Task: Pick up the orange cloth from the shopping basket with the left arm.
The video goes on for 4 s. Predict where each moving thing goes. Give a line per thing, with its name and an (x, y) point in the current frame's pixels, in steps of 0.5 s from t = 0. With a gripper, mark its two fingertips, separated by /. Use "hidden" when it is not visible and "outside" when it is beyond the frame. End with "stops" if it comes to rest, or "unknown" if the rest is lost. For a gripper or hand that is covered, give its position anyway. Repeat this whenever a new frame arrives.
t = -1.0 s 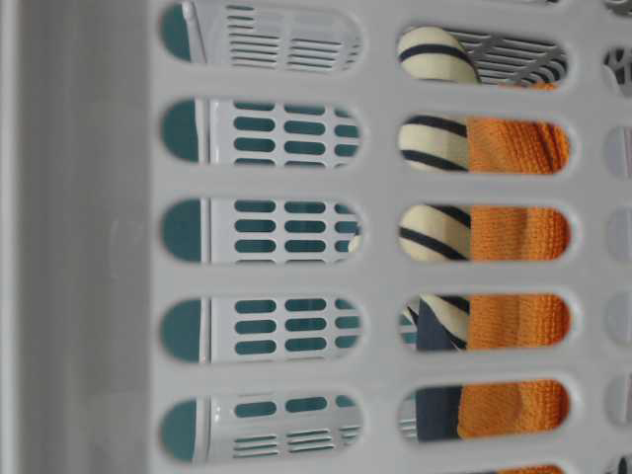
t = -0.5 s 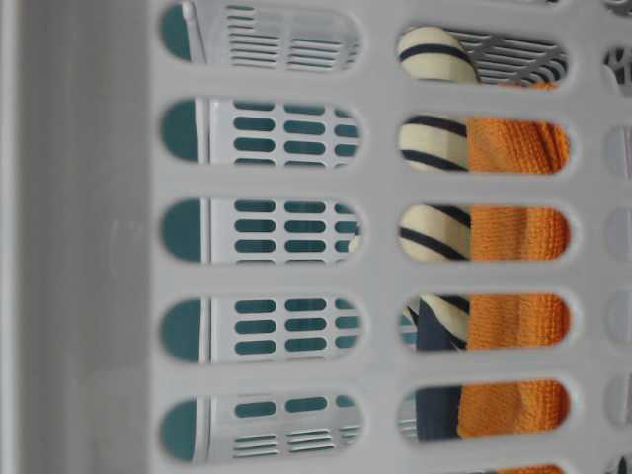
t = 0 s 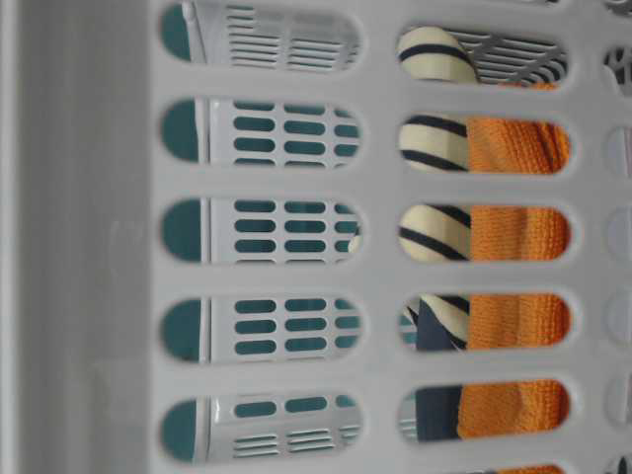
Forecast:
orange cloth: (521, 280) (521, 280) (521, 280) (520, 280) (399, 265) (248, 245) hidden hidden hidden
black robot gripper: outside (291, 328)/(286, 308) (393, 311)/(387, 289) (494, 294)/(488, 271) (416, 269)/(411, 248) (247, 249)/(243, 233) outside outside outside

